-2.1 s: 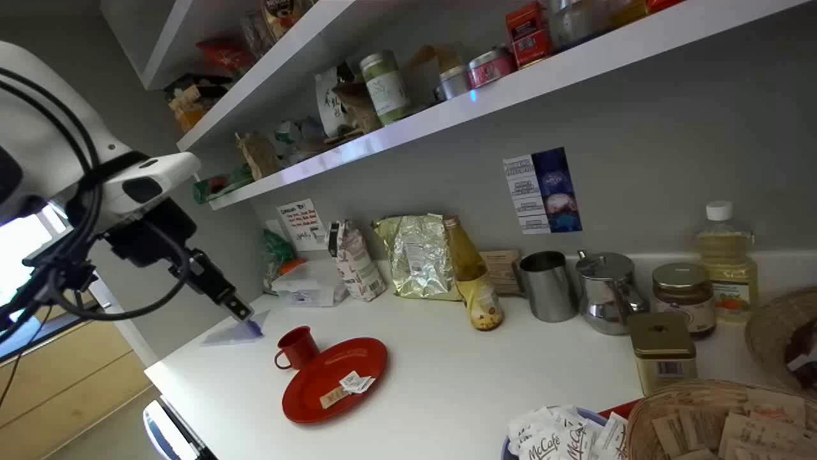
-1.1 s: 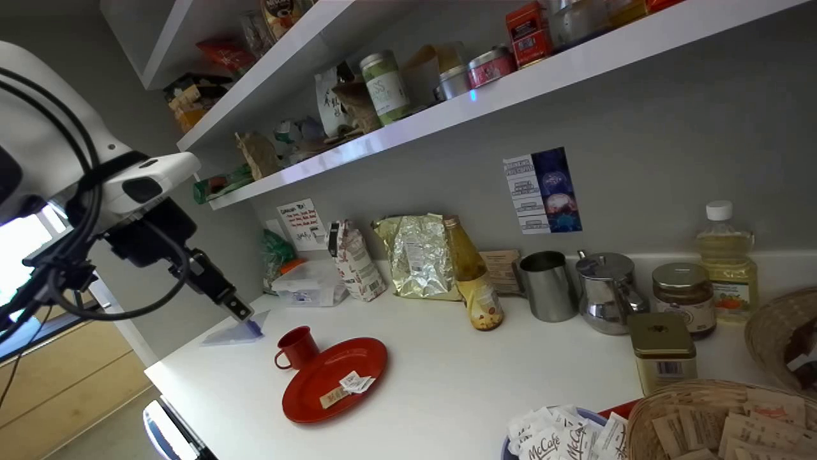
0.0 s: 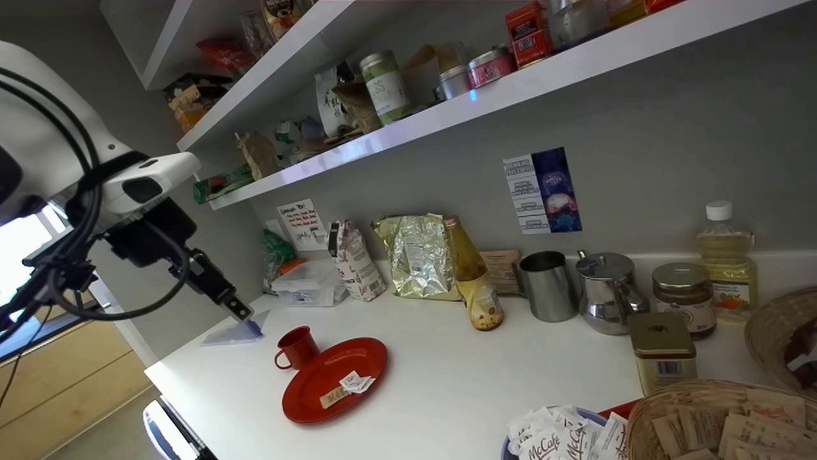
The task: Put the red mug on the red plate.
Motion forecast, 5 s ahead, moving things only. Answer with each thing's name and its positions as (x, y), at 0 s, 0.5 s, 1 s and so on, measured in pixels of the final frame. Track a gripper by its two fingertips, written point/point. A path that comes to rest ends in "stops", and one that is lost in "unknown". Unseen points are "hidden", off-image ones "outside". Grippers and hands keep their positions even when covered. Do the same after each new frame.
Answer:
gripper: (249, 317)/(230, 304) (249, 317)/(230, 304) (257, 251)/(233, 254) (263, 202)/(235, 216) (293, 245)/(267, 253) (301, 286)/(275, 297) (298, 294)/(272, 305) (314, 281)/(290, 290) (314, 316)/(288, 324) (305, 322)/(280, 330) (310, 331)/(285, 339)

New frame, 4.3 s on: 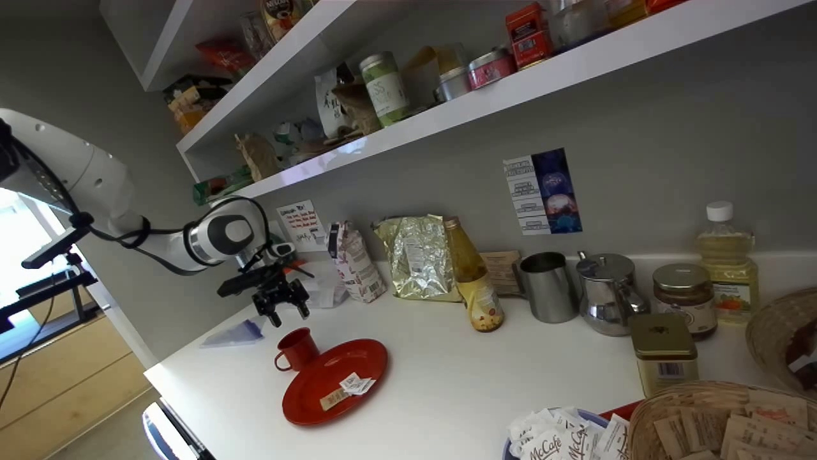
red mug: (297, 349) (297, 349) (297, 349) (297, 349) (299, 350) (303, 351) (307, 339) (309, 318) (311, 297) (312, 307) (313, 330)
gripper: (307, 320)/(282, 328) (307, 329)/(281, 337) (319, 329)/(294, 336) (328, 338)/(304, 345) (324, 350)/(312, 353) (321, 350)/(320, 350) (326, 340)/(325, 340) (327, 307)/(326, 307) (331, 286)/(330, 287) (323, 313)/(322, 314) (328, 339)/(327, 340)

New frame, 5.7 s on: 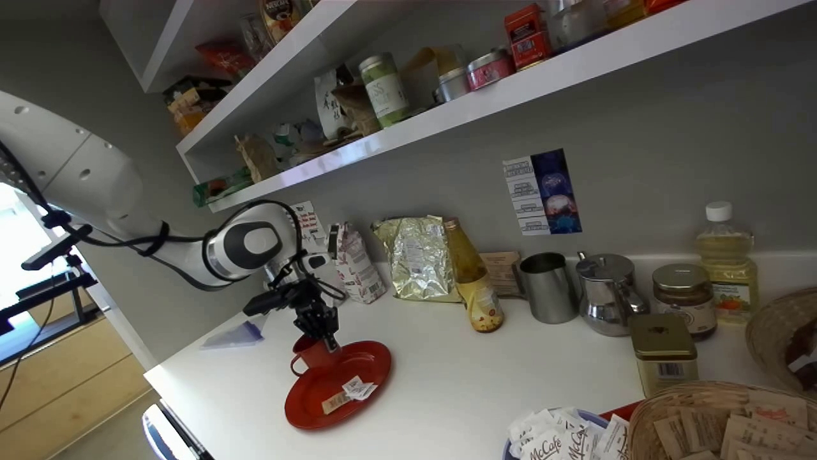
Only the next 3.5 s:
red mug: (315, 353) (315, 357) (317, 365) stops
gripper: (336, 351)/(334, 351) (335, 357)/(333, 357) (336, 364)/(334, 364) (336, 368)/(334, 368) (337, 369)/(334, 369) (340, 368)/(330, 369) (344, 339)/(323, 343) (324, 302)/(300, 307)

